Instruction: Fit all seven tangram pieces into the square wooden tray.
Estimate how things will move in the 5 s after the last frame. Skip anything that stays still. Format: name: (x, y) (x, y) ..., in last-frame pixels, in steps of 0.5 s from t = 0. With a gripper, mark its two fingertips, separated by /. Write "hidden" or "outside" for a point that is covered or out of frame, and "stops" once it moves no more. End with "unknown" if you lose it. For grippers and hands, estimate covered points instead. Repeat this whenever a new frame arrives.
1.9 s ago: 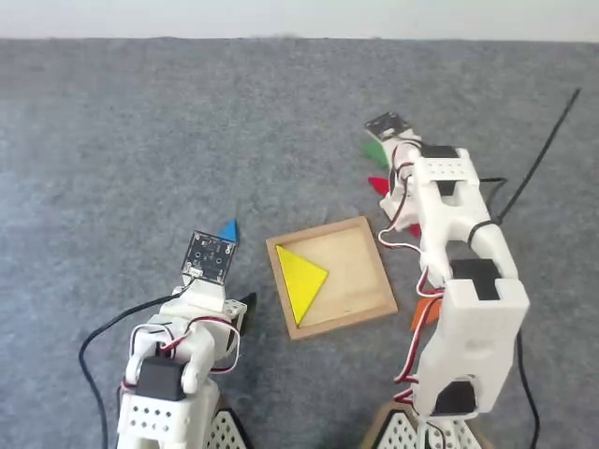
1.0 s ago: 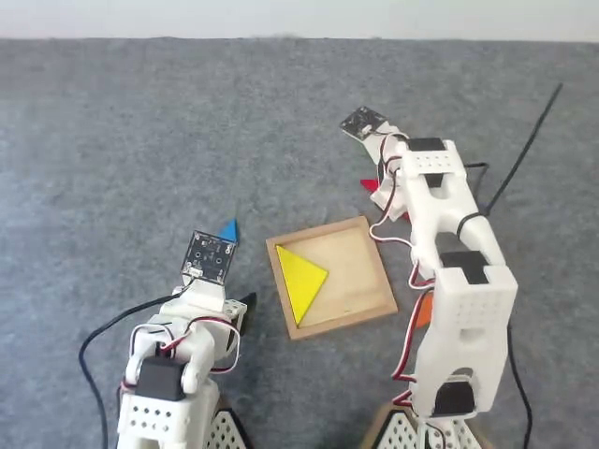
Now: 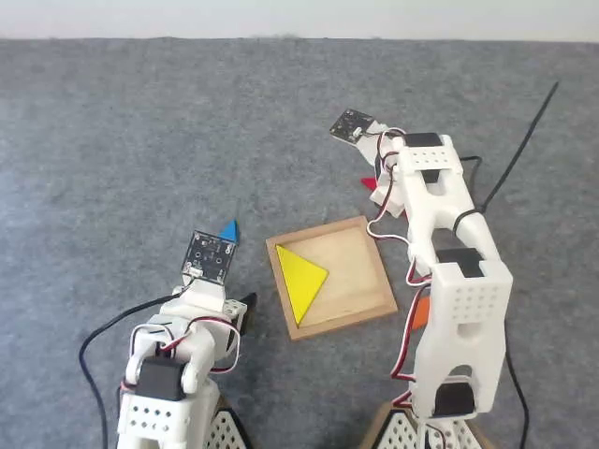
red triangle: (398, 197) (407, 195) (409, 192) (411, 186) (409, 184) (406, 175) (380, 183) (354, 193) (343, 195) (336, 199) (351, 211)
green square: hidden (382, 151) (383, 149) (384, 146) (382, 144) (385, 140) stops
right gripper: (398, 210)/(421, 186) (405, 204)/(429, 183) (408, 202)/(431, 183) (408, 199)/(431, 181) (407, 197)/(429, 177) (402, 202)/(430, 179) (409, 199)/(443, 180) (409, 193)/(446, 180) (368, 187)/(400, 183) (335, 185)/(363, 188) (343, 195)/(373, 199)

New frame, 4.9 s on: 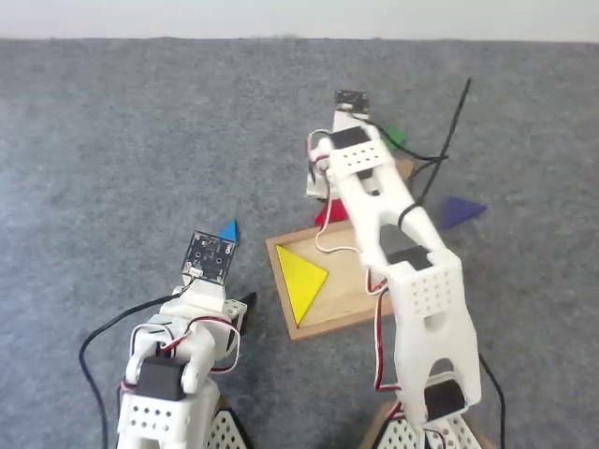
red triangle: (341, 208) (391, 226) (413, 231) (419, 232) (419, 232) (418, 232) (416, 227) (421, 226) (416, 224) (414, 220) (418, 217)
square wooden tray: (331, 277) (334, 290) stops
right gripper: (332, 195)/(361, 198) (388, 199)/(422, 203) (428, 201)/(460, 206) (431, 207)/(461, 214) (412, 214)/(441, 225) (393, 222)/(421, 236) (397, 221)/(423, 234) (411, 206)/(444, 219) (394, 213)/(432, 224) (393, 214)/(432, 224) (402, 207)/(440, 216)

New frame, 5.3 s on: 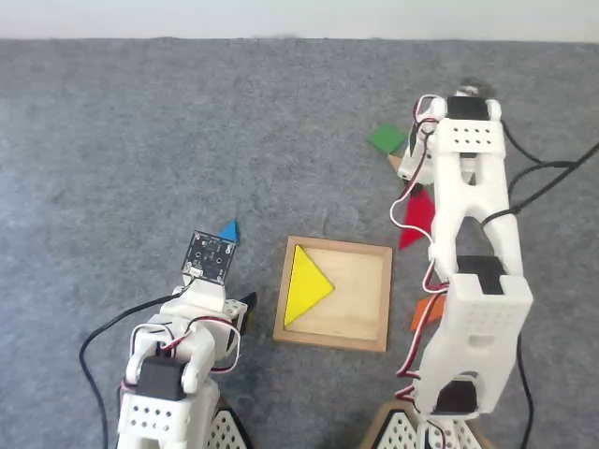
red triangle: (419, 217) (419, 216) (419, 215) (418, 216) (420, 217) (420, 217) (422, 218) (423, 218) (427, 218) (433, 220) (434, 227)
right gripper: (415, 193)/(449, 204) (414, 200)/(449, 206) (398, 208)/(437, 206) (393, 220)/(433, 213) (398, 222)/(436, 215) (400, 221)/(437, 216) (408, 209)/(444, 203) (400, 217)/(437, 208) (402, 222)/(438, 215) (414, 220)/(448, 212) (415, 230)/(450, 219)

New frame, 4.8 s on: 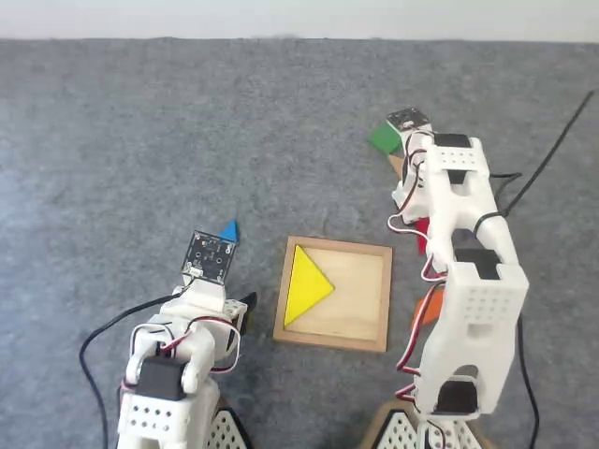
red triangle: (434, 221) (433, 237) (435, 245) (431, 245) (433, 232) (418, 268) (418, 274) (418, 274) (422, 273) (428, 269) (403, 262)
right gripper: (415, 223)/(448, 211) (415, 241)/(451, 229) (414, 255)/(453, 243) (411, 256)/(449, 244) (409, 240)/(446, 230) (353, 249)/(387, 235) (396, 255)/(427, 244) (403, 272)/(435, 262) (404, 272)/(433, 263) (413, 267)/(438, 260) (390, 259)/(412, 254)

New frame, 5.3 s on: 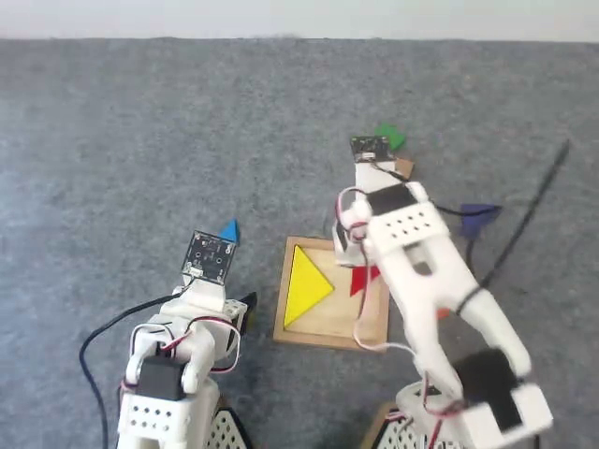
red triangle: (366, 265) (334, 262) (335, 263) (335, 265) (337, 263) (337, 264) (341, 268) (351, 272) (351, 272) (345, 269) (340, 265)
right gripper: (354, 260)/(375, 256) (323, 252)/(345, 258) (327, 246)/(349, 248) (331, 241)/(352, 239) (338, 234)/(356, 229) (339, 238)/(357, 232) (359, 243)/(378, 238) (379, 257)/(396, 252) (390, 272)/(407, 266) (373, 290)/(390, 283) (369, 283)/(385, 276)

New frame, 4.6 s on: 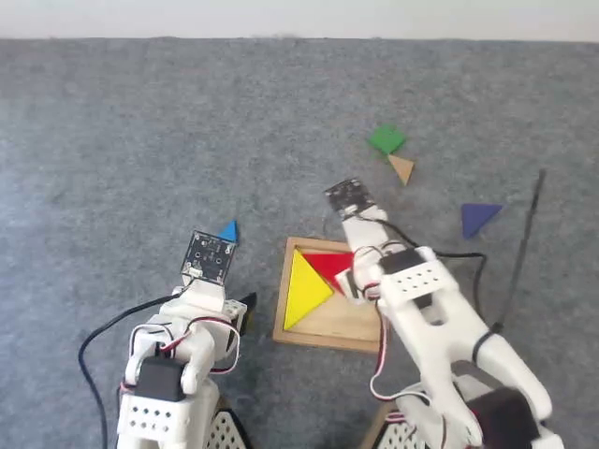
orange parallelogram: hidden hidden (435, 311) (435, 311) (435, 311) (443, 290) (471, 287) (494, 279) hidden hidden (494, 279)
right gripper: (368, 294)/(385, 286) (369, 281)/(386, 273) (441, 301)/(460, 295) (416, 315)/(440, 308) (413, 312)/(440, 304) (429, 288)/(454, 286) (457, 285)/(480, 289) (490, 267)/(513, 275) (458, 254)/(490, 265) (455, 257)/(490, 269) (496, 265)/(527, 283)

